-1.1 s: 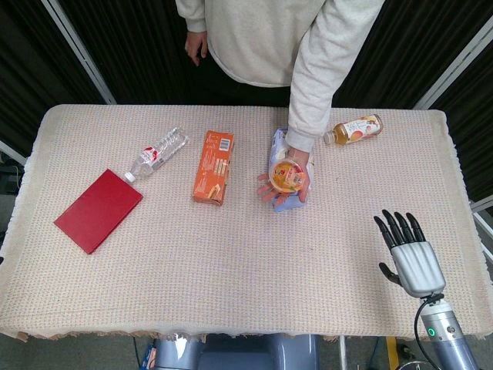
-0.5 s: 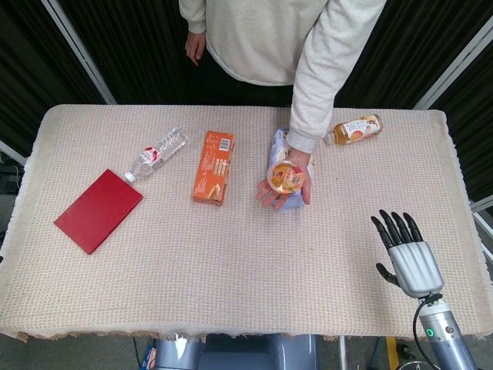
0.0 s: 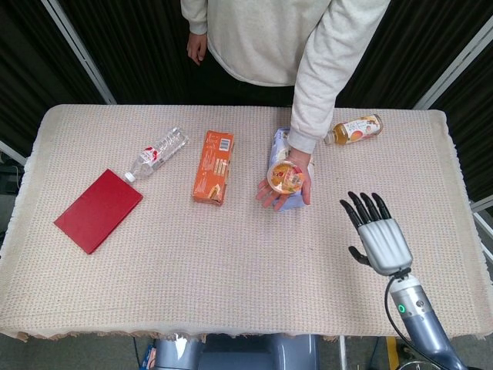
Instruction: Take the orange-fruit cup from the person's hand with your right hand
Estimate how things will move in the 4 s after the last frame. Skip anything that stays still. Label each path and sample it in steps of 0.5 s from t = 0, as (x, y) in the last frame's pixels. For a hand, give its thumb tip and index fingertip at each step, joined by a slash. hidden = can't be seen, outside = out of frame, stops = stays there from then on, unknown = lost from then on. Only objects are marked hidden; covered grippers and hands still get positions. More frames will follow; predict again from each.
orange-fruit cup: (286, 177) (286, 177) (286, 178) (286, 178) (285, 178) (277, 178) (306, 196) (332, 233) (334, 247)
right robot hand: (350, 247)/(341, 201) (306, 212)/(300, 171) (285, 198)/(279, 159) (282, 194)/(277, 156) (286, 195)/(280, 157) (279, 195)/(272, 155) (309, 214)/(302, 173) (336, 251)/(328, 213) (340, 262)/(332, 224)

